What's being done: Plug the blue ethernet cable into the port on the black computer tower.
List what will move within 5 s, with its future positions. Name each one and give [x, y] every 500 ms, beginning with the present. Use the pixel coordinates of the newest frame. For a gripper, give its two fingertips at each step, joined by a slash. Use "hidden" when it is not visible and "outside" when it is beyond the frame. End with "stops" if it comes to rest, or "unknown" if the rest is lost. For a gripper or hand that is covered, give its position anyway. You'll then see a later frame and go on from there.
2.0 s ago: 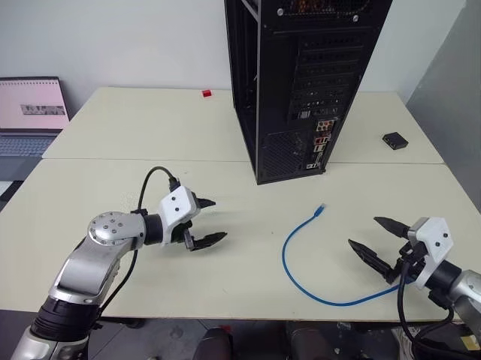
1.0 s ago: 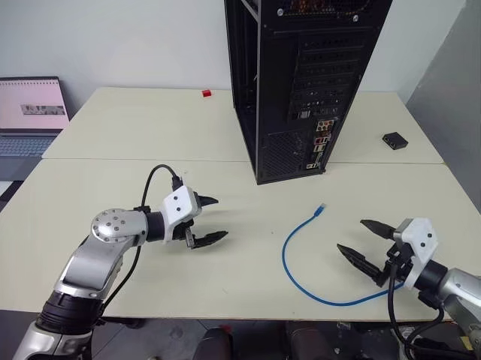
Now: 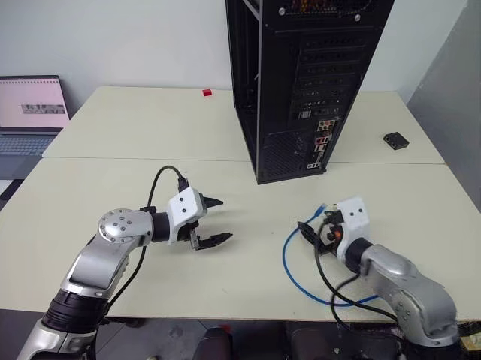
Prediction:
blue ethernet cable: [335, 270] [335, 270] [336, 271] [335, 276] [330, 285] [327, 287] [323, 288] [325, 287] [335, 282] [342, 277] [350, 269]
left gripper: [223, 202]/[233, 234] [229, 201]/[238, 233] [243, 199]/[249, 233] [245, 199]/[250, 233] [246, 203]/[248, 235] [249, 211]/[249, 232] [252, 218]/[251, 229] [255, 218]/[253, 224] [259, 208]/[256, 217] [260, 201]/[257, 210] [257, 195]/[256, 205]
right gripper: [325, 212]/[298, 222] [322, 209]/[296, 215] [320, 208]/[302, 210] [310, 209]/[304, 211] [276, 209]/[272, 215] [270, 214]/[267, 220] [265, 219]/[261, 225] [266, 216]/[262, 226] [276, 203]/[267, 221] [275, 198]/[266, 216] [272, 196]/[264, 209]

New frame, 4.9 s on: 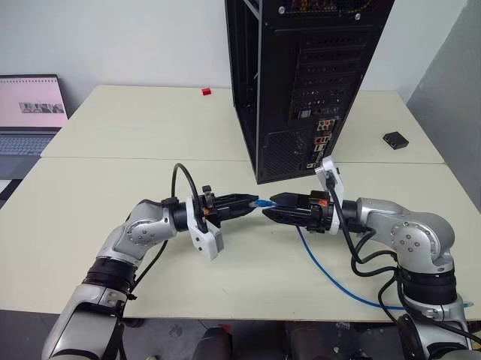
blue ethernet cable: [349, 270] [352, 267] [355, 264] [362, 256] [367, 255] [373, 254] [377, 252] [377, 250] [377, 248] [375, 246] [373, 244]
left gripper: [259, 197]/[256, 205] [251, 187]/[254, 204] [243, 177]/[252, 203] [241, 164]/[259, 199] [248, 166]/[270, 197] [254, 168]/[281, 195] [258, 169]/[288, 194] stops
right gripper: [270, 198]/[262, 211] [279, 190]/[273, 200] [288, 182]/[283, 189] [306, 166]/[303, 173] [313, 160]/[309, 165] [319, 154]/[314, 157] [324, 149]/[319, 151] [325, 147]/[320, 149] [326, 145]/[321, 147] [324, 143]/[319, 145] [323, 142]/[317, 144]

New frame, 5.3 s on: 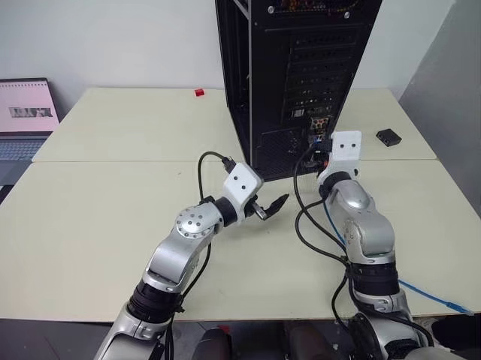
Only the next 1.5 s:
left gripper: [259, 169]/[289, 193] [259, 169]/[290, 193] [257, 168]/[286, 194] [256, 169]/[274, 199]
right gripper: [322, 141]/[316, 143] [321, 139]/[314, 141] [328, 143]/[313, 150] [349, 156]/[325, 173]

